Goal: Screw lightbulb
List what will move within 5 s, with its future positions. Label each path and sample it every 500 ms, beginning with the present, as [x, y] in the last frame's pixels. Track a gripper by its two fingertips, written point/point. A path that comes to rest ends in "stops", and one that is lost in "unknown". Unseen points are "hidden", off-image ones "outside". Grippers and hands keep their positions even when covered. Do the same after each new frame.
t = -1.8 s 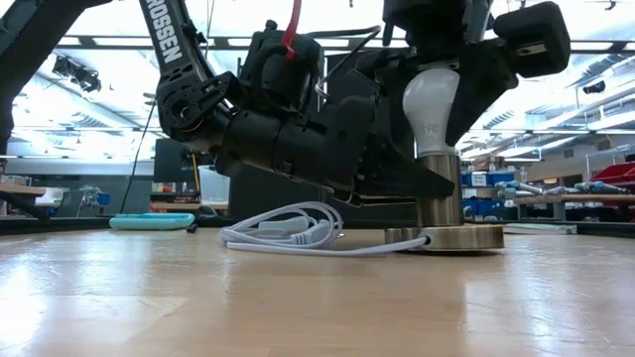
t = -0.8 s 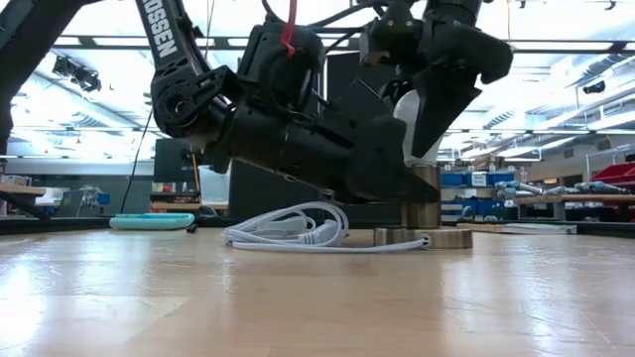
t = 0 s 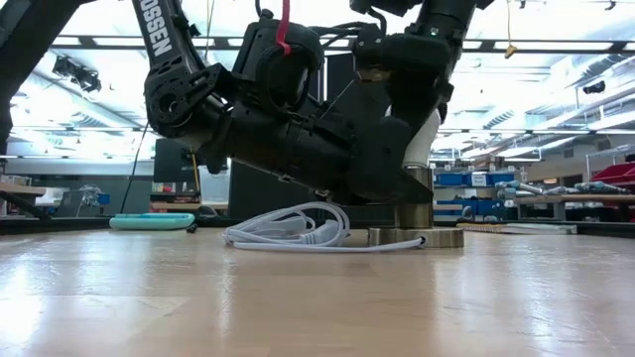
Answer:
white light bulb: [414, 131] [410, 130] [401, 132] [400, 131] [411, 126] [418, 121] [423, 116] [432, 111] [437, 111] [435, 106] [432, 96]
brushed metal lamp base: [416, 216] [418, 216] [416, 216] [419, 216] [431, 216] [438, 215] [438, 211] stops
coiled white power cord: [295, 230] [295, 230] [295, 230] [294, 230] [291, 231] [287, 231] [283, 230] stops
robot's left gripper: [412, 191]/[431, 188] [413, 192]/[432, 188] [411, 193]/[430, 189] [420, 195]/[437, 193] [434, 199]/[446, 196] [442, 200]/[446, 193] [443, 197]/[443, 187] stops
robot's right gripper: [390, 161]/[397, 168] [382, 156]/[394, 165] [390, 155]/[398, 162] [417, 126]/[407, 138] [445, 134]/[412, 141] [443, 125]/[401, 135] [445, 114]/[398, 130] [456, 111]/[401, 135] [454, 123]/[405, 139] [455, 142]/[403, 152] [449, 144]/[407, 152]

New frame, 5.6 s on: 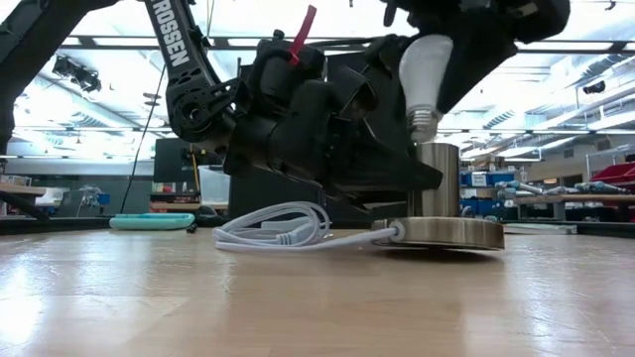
white light bulb: [429, 84] [442, 66] [435, 50] [431, 43] [428, 36] [425, 30] [385, 32] [233, 107] [40, 218] hidden hidden
brushed metal lamp base: [438, 206] [439, 194] [436, 172] [428, 164] [420, 156] [412, 149] [417, 143] [415, 166] [398, 209] [381, 214] [376, 215]
coiled white power cord: [280, 228] [279, 225] [276, 221] [273, 219] [271, 217] [268, 215] [269, 215] [273, 220] [272, 226] [264, 227] [265, 227]
robot's left gripper: [444, 191]/[439, 179] [448, 171]/[439, 150] [448, 145]/[431, 120] [448, 114]/[426, 86] [448, 114]/[428, 85] [435, 124]/[409, 88] [439, 108]/[409, 73] [443, 128]/[419, 96] [396, 192]/[393, 180] [377, 197]/[387, 197] [380, 146]/[402, 148]
robot's right gripper: [446, 108]/[400, 117] [461, 99]/[410, 108] [453, 78]/[398, 93] [456, 69]/[398, 86] [453, 64]/[398, 88] [457, 63]/[394, 91] [447, 71]/[390, 100] [448, 104]/[405, 126] [429, 146]/[419, 159] [422, 132]/[416, 147] [427, 115]/[419, 130]

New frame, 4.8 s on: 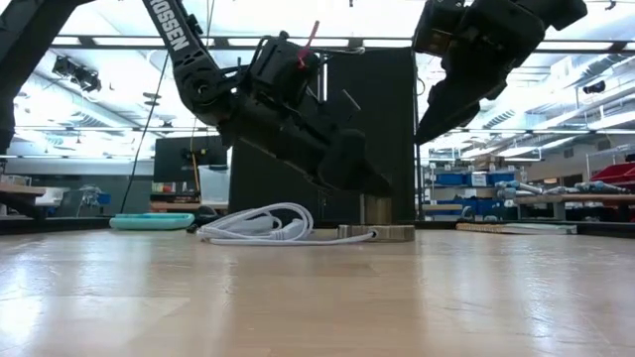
white light bulb: hidden hidden hidden hidden hidden [20, 253] [57, 228] [117, 225] [178, 224] [239, 223] [322, 224]
robot's left gripper: [378, 186]/[395, 189] [368, 65]/[382, 51] outside outside outside outside outside outside [129, 198]/[98, 213] [171, 190]/[131, 205] [251, 205]/[267, 231]
robot's right gripper: [424, 126]/[416, 142] [442, 68]/[431, 87] [463, 110]/[442, 128] [466, 97]/[442, 120] [461, 96]/[439, 120] [446, 95]/[428, 118] [446, 95]/[427, 117] [452, 92]/[431, 115] [447, 85]/[425, 108] [503, 76]/[465, 116] [455, 163]/[417, 189]

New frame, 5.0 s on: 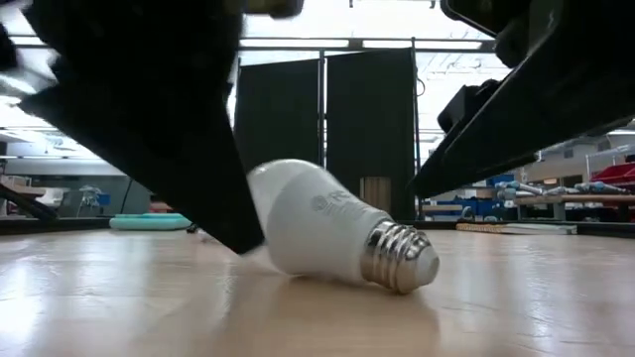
white light bulb: [327, 224] [345, 225] [345, 222] [375, 221] [388, 169] [401, 87] [419, 46] [410, 79] [404, 80] [399, 81] [393, 87]
robot's left gripper: [254, 208]/[271, 236] [285, 197]/[324, 222] [295, 203]/[331, 230] [329, 194]/[373, 216] [310, 94]/[348, 83] [346, 5]/outside outside [458, 20]/outside [435, 81]/[456, 58] [368, 116]/[384, 101] [347, 104]/[366, 93]
robot's right gripper: [449, 167]/[412, 192] [387, 185]/[377, 208] [376, 221]/[370, 235] [403, 258]/[393, 255] [409, 241]/[402, 239] [405, 93]/[403, 103] [429, 69]/[431, 74] [410, 120]/[415, 123] [394, 106]/[399, 116] [391, 104]/[394, 114] [382, 93]/[385, 104]

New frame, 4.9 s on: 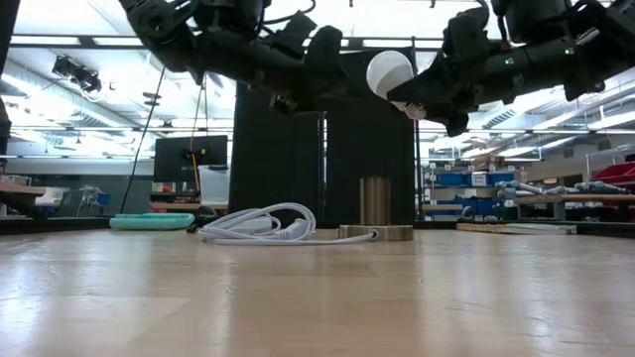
white light bulb: [395, 82] [387, 105] [380, 127] [373, 145] [365, 147] stops
robot's left gripper: [346, 105]/[365, 93] [343, 108]/[363, 99] [342, 111]/[361, 104] [346, 111]/[365, 102] [347, 110]/[365, 102] [327, 95]/[342, 85] [307, 141]/[318, 140] [291, 86]/[303, 64] [292, 1]/outside [292, 11]/outside [304, 56]/[316, 29]
robot's right gripper: [388, 97]/[390, 108] [360, 119]/[365, 127] [358, 162]/[363, 168] [360, 174]/[364, 178] [367, 164]/[372, 171] [387, 168]/[390, 173] [412, 144]/[417, 155] [405, 45]/[412, 74] outside outside/[365, 4] [338, 31]/[338, 58]

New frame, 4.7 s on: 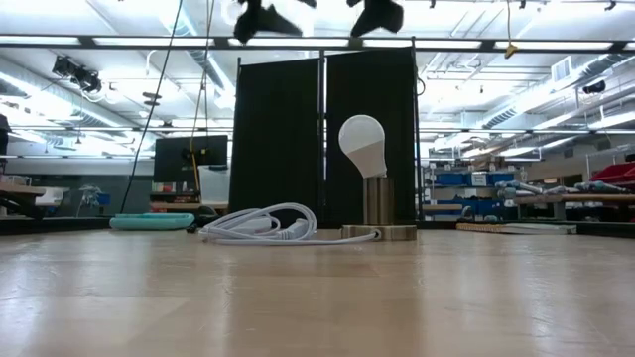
white light bulb: [364, 147] [364, 147] [364, 147] [367, 147] [370, 147] [373, 148] [375, 149] [375, 149] [375, 149] [376, 149] [383, 148]
robot's left gripper: [301, 37]/[314, 9] [297, 80]/[309, 57] [283, 137]/[294, 119] [278, 150]/[289, 135] [274, 163]/[285, 148] [304, 139]/[313, 120] [342, 165]/[356, 148] [353, 203]/[373, 196] [368, 198]/[386, 195] [384, 188]/[405, 186] [381, 198]/[396, 197]
robot's right gripper: [349, 3]/[351, 35] [334, 44]/[335, 68] [340, 86]/[341, 105] [329, 80]/[328, 99] [350, 103]/[343, 115] [369, 114]/[365, 125] [384, 102]/[382, 115] [383, 87]/[382, 103] [378, 83]/[378, 101] [375, 79]/[376, 99] [391, 70]/[383, 91]

